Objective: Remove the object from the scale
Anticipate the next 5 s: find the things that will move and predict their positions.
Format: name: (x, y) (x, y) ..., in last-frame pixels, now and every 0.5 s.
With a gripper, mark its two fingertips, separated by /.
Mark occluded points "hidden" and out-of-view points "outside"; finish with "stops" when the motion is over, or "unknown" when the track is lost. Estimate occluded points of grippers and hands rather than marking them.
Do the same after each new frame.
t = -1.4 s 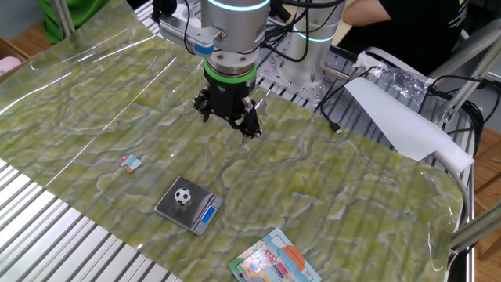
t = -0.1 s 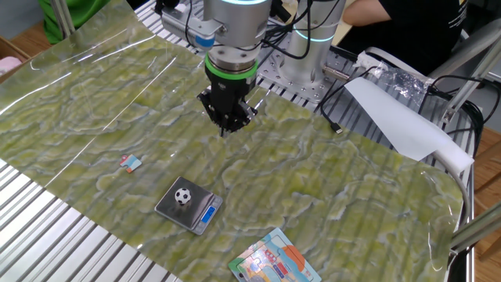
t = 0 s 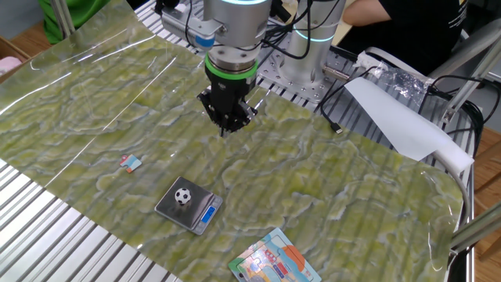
gripper: (225, 135)/(224, 135) (219, 137)/(219, 137) (213, 140)/(213, 140) (203, 143)/(203, 143) (199, 142)/(199, 142) (185, 146)/(185, 146) (180, 151)/(180, 151) (180, 158)/(180, 158) (180, 165)/(180, 165) (177, 171)/(177, 171) (178, 174)/(178, 174)

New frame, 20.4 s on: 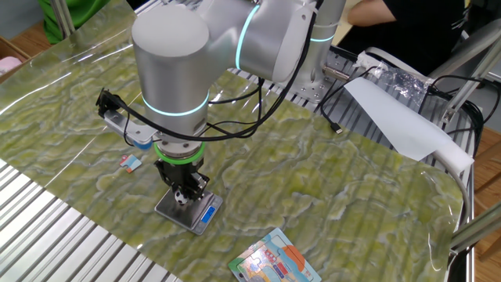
small black and white soccer ball: (182, 196) (182, 196) (182, 196) (183, 196) (183, 197) (185, 192) (188, 185) (199, 179) (218, 170) (224, 168) (228, 169)
gripper: (190, 201)/(177, 192) (190, 201)/(177, 192) (189, 202)/(176, 193) (189, 202)/(176, 193) (188, 201)/(177, 194) (187, 199)/(177, 192) (193, 190)/(183, 183) (207, 183)/(196, 176) (223, 175)/(213, 168) (232, 173)/(223, 166) (233, 174)/(224, 167)

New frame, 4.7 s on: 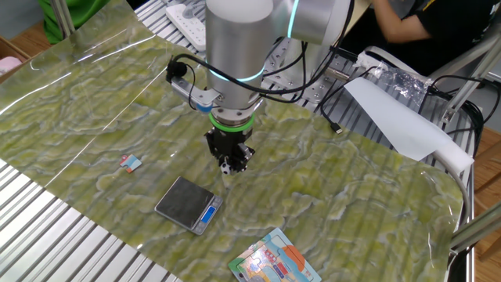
gripper: (233, 173)/(223, 166) (235, 176)/(225, 169) (237, 177)/(228, 170) (237, 177)/(228, 170) (237, 178)/(228, 171) (238, 178)/(229, 171) (238, 178)/(229, 171) (238, 178)/(229, 171) (239, 181)/(228, 172) (240, 181)/(226, 169) (241, 174)/(225, 160)

